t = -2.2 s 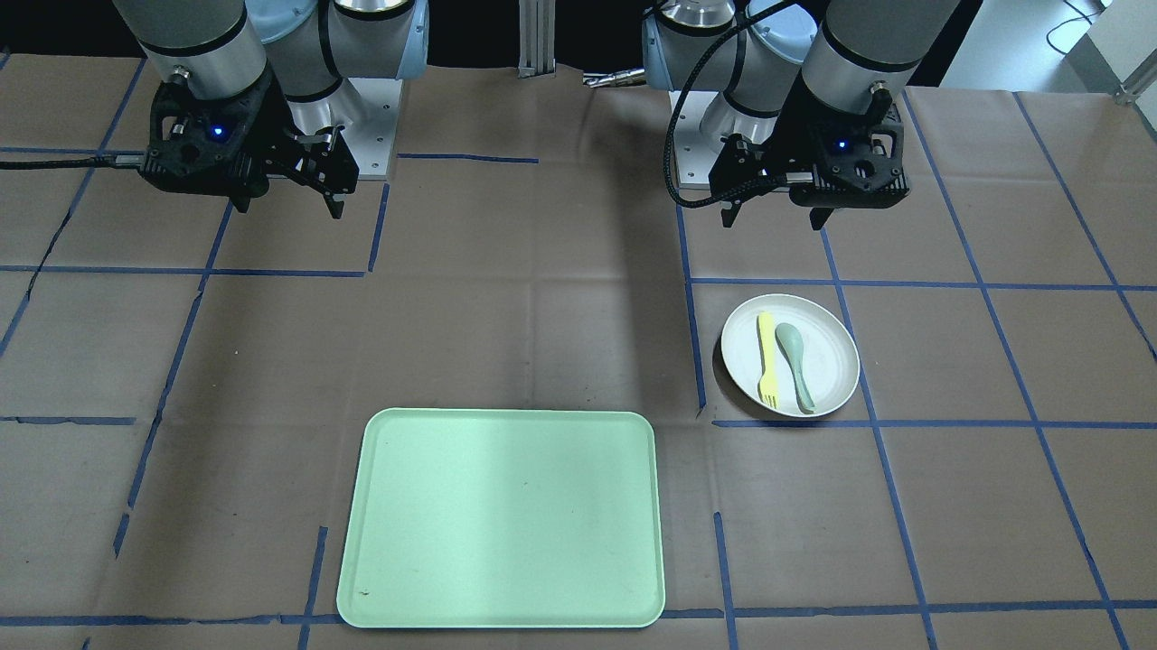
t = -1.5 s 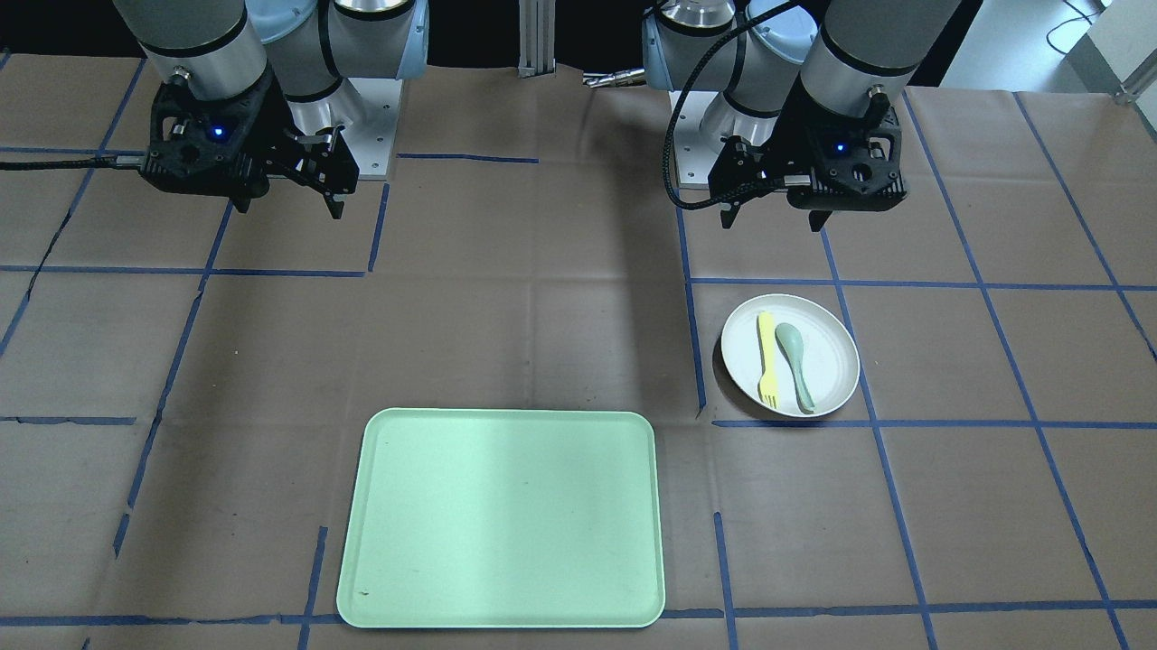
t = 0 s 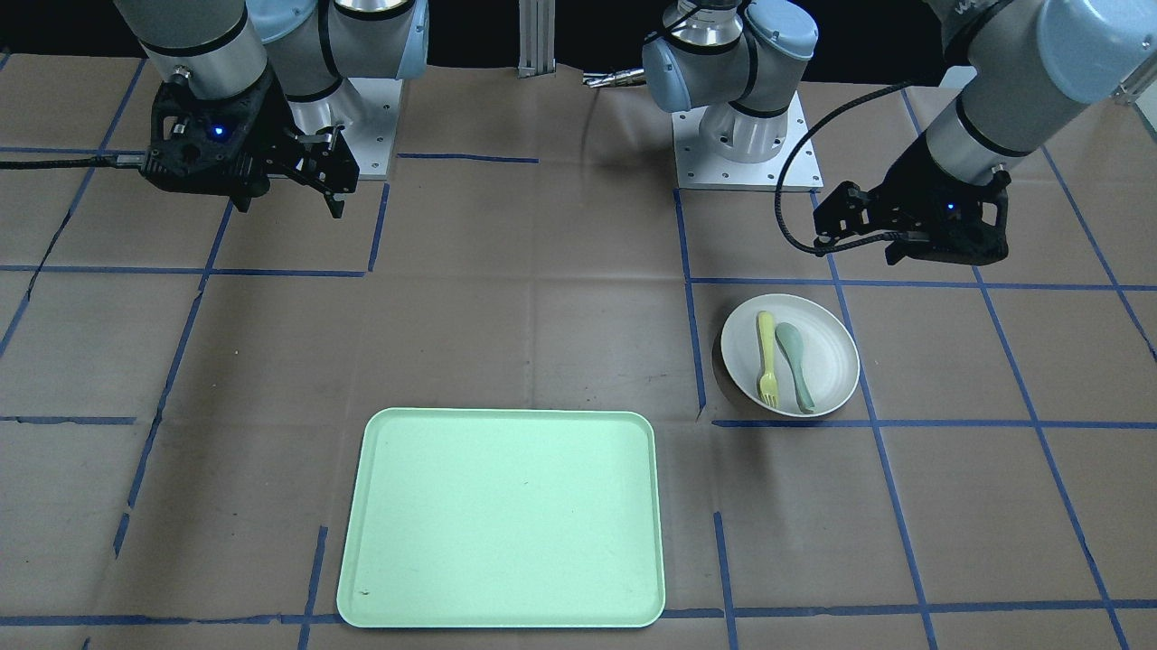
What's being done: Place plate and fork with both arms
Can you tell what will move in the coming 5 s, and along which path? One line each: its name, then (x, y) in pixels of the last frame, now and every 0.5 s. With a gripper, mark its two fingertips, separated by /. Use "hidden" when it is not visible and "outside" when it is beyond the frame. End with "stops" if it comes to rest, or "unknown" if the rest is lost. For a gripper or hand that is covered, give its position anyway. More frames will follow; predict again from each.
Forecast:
white round plate: (790, 356) (790, 356) (790, 356) (790, 356) (790, 356) (790, 355) (789, 354) (758, 375) (717, 405) (676, 434) (602, 480)
yellow plastic fork: (767, 359) (767, 359) (767, 359) (767, 359) (767, 359) (767, 359) (767, 356) (736, 378) (695, 409) (653, 439) (579, 484)
grey-green spoon: (794, 363) (794, 363) (794, 363) (794, 363) (794, 363) (794, 363) (795, 361) (766, 383) (726, 413) (685, 443) (611, 489)
robot's left gripper: (881, 260)/(816, 252) (913, 302)/(856, 296) (906, 336)/(856, 331) (888, 343)/(842, 338) (870, 348)/(830, 342) (853, 349)/(834, 347) (844, 349)/(842, 348) (844, 346)/(842, 346) (797, 363)/(795, 363) (754, 407)/(752, 407) (676, 468)/(674, 468)

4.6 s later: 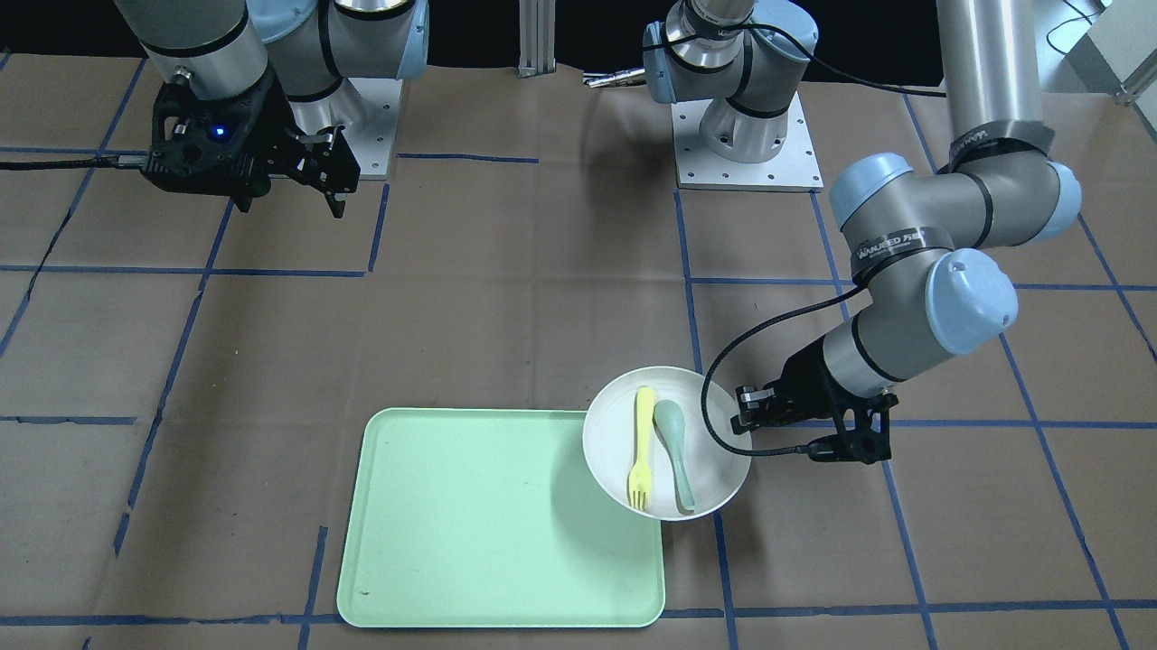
white round plate: (665, 442) (578, 494) (538, 520) (527, 526) (525, 521) (523, 517) stops
yellow plastic fork: (642, 448) (556, 498) (516, 521) (506, 526) (504, 522) (501, 519) stops
grey-green spoon: (674, 451) (587, 503) (547, 528) (536, 533) (534, 530) stops
robot's left gripper: (739, 424)/(736, 424) (650, 484)/(648, 484) (609, 512)/(607, 512) (603, 514)/(601, 514) (601, 511)/(598, 511) (596, 504)/(594, 504) (605, 503)/(582, 501) (670, 473)/(600, 469) (770, 330)/(689, 324) (848, 215)/(766, 205) (856, 196)/(775, 185)
robot's right gripper: (339, 214)/(254, 208) (339, 215)/(254, 209) (339, 214)/(254, 208) (339, 214)/(254, 208) (339, 215)/(254, 208) (339, 215)/(254, 209) (339, 215)/(254, 210) (340, 215)/(255, 210) (344, 216)/(259, 211) (340, 226)/(254, 220) (347, 261)/(257, 257)

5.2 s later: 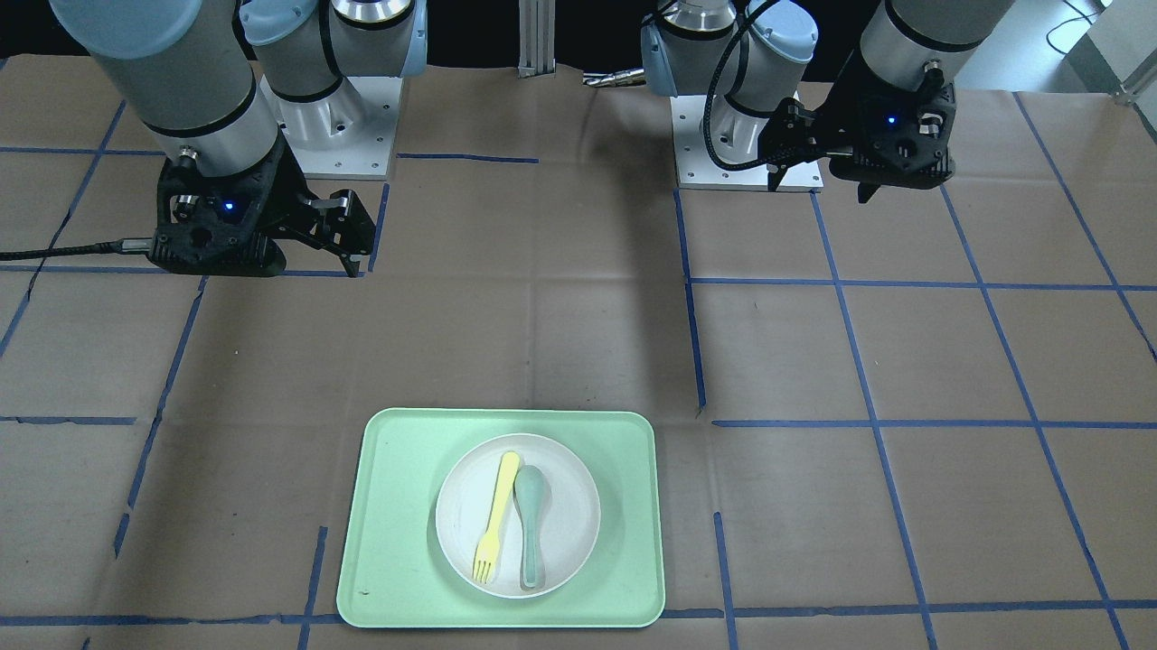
robot's right gripper: (353, 271)/(264, 267) (416, 336)/(328, 331) (500, 413)/(416, 406) (522, 465)/(456, 458) (528, 495)/(475, 488) (518, 498)/(485, 493) (518, 500)/(484, 496) (517, 502)/(484, 498) (515, 504)/(483, 499) (504, 505)/(491, 503) (506, 507)/(493, 505)

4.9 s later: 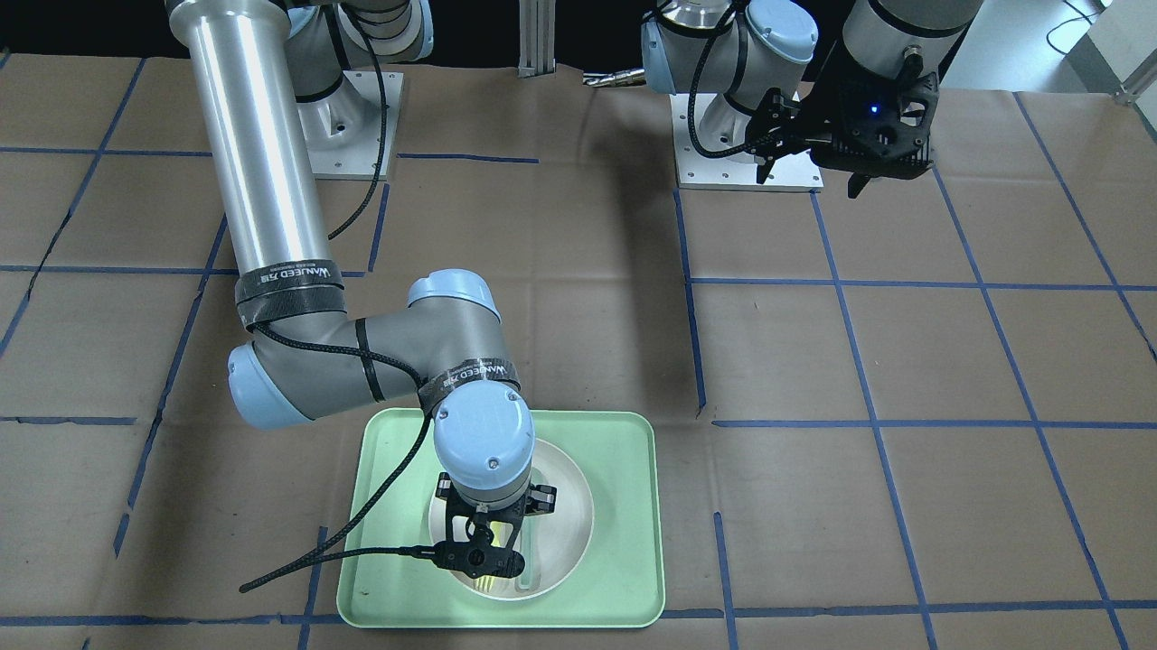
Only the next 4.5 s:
yellow plastic fork: (494, 524) (487, 508) (461, 503) (423, 505) (385, 507) stops
robot's right gripper: (506, 507)/(493, 505) (507, 492)/(493, 490) (455, 469)/(440, 468) (382, 465)/(367, 464) (391, 489)/(377, 488) (397, 493)/(382, 493) (404, 494)/(354, 491) (369, 402)/(286, 402) (324, 258)/(233, 256) (329, 208)/(240, 205)

